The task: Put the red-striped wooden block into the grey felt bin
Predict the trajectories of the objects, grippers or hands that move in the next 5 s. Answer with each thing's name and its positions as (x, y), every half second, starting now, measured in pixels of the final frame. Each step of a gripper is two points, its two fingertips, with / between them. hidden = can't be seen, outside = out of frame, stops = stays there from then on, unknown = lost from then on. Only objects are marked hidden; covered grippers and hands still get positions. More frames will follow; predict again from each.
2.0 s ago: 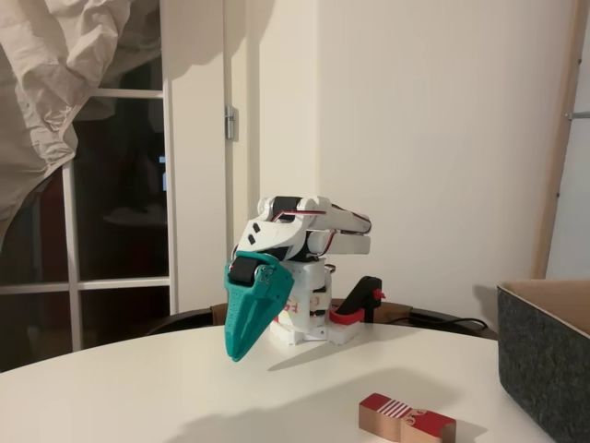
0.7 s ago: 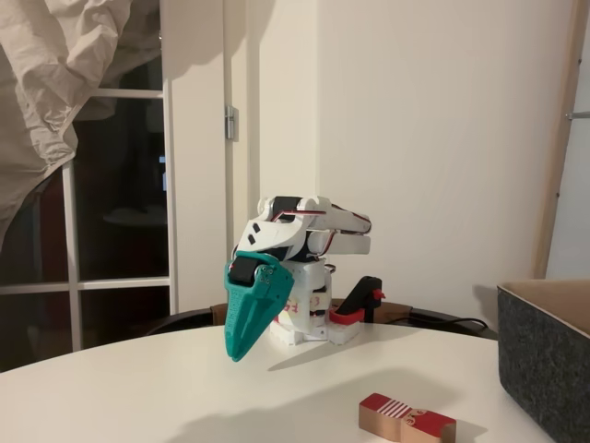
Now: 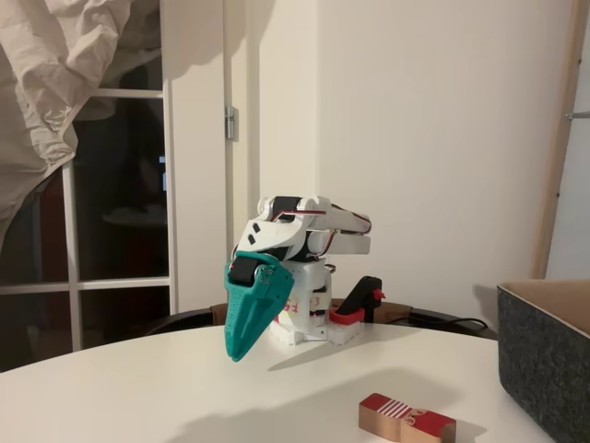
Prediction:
gripper: (192, 313)/(192, 313) (192, 313)/(192, 313) (188, 285)/(188, 285) (202, 153)/(202, 153) (285, 148)/(273, 136) (338, 337)/(316, 317) (431, 353)/(458, 351) (477, 408)/(525, 422) outside outside outside

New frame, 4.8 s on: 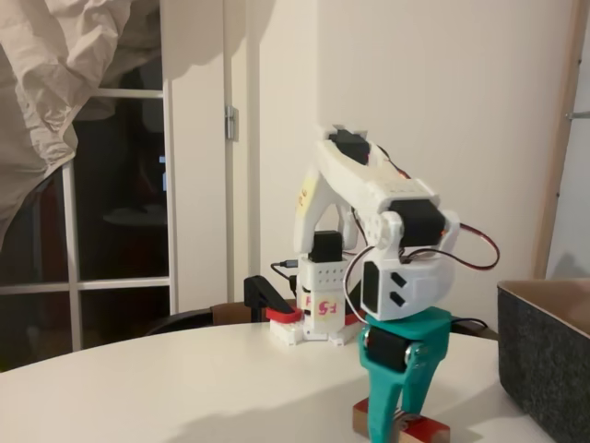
red-striped wooden block: (401, 425) (392, 425) (371, 423) (355, 383) (400, 291) (445, 199) hidden hidden hidden hidden hidden
gripper: outside outside outside (381, 394)/(374, 390) (368, 222)/(358, 206) (493, 84)/(483, 61) outside outside outside (488, 92)/(484, 47) (206, 139)/(186, 122)

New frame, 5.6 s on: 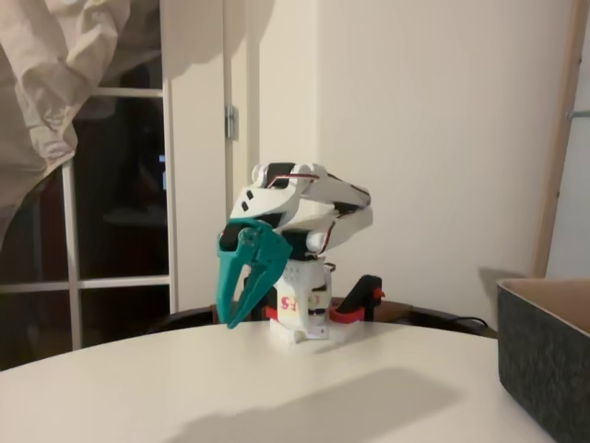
gripper: (182, 277)/(181, 277) (179, 311)/(179, 311) (186, 313)/(186, 313) stops

